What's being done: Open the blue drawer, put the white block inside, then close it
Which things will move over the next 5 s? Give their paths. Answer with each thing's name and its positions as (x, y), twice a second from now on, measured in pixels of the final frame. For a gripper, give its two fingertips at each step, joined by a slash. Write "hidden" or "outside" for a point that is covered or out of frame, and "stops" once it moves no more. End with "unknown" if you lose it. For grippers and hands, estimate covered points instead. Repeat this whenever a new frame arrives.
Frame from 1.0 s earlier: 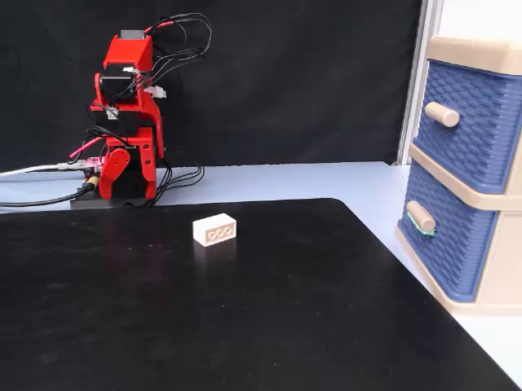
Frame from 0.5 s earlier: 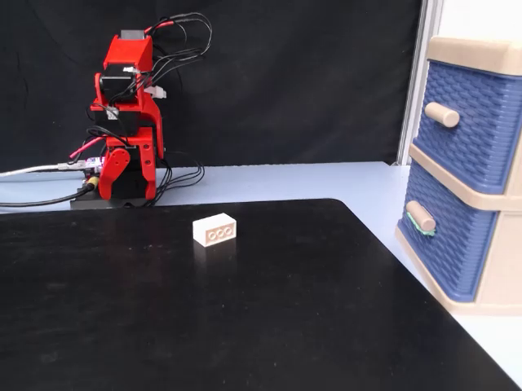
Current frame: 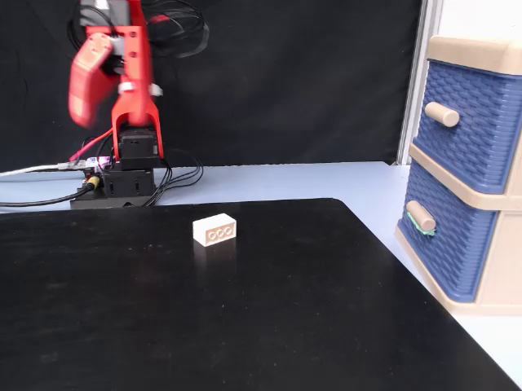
white block: (214, 230) (214, 230) (214, 230) (214, 230) (214, 230) (213, 229) (213, 229) (213, 229) (213, 229) (230, 195) (247, 162)
blue drawer with green-trimmed handle: (459, 229) (459, 229) (459, 229) (459, 229) (452, 228) (439, 227) (427, 226) stops
red gripper: (82, 125)/(138, 123) (306, 218)/(335, 181) (369, 242)/(388, 198) (395, 246)/(410, 203) (388, 245)/(401, 211) (356, 245)/(367, 222) (325, 244)/(333, 234) (174, 147)/(204, 155) (177, 213)/(207, 227) (198, 188)/(234, 192) (220, 163)/(260, 157)

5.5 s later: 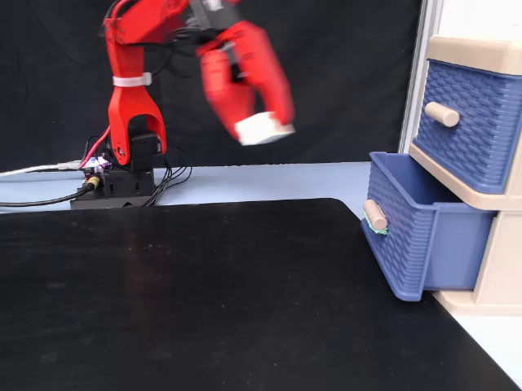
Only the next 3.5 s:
white block: (263, 129) (376, 139) hidden hidden hidden hidden hidden hidden
blue drawer with green-trimmed handle: (427, 226) (427, 226) (427, 226) (427, 226) (459, 229) stops
red gripper: (241, 138)/(287, 122) (360, 152)/(395, 129) (353, 182)/(394, 165) (315, 216)/(367, 209) (380, 229)/(427, 205) (221, 122)/(281, 106) (131, 183)/(180, 178) (96, 205)/(141, 205)

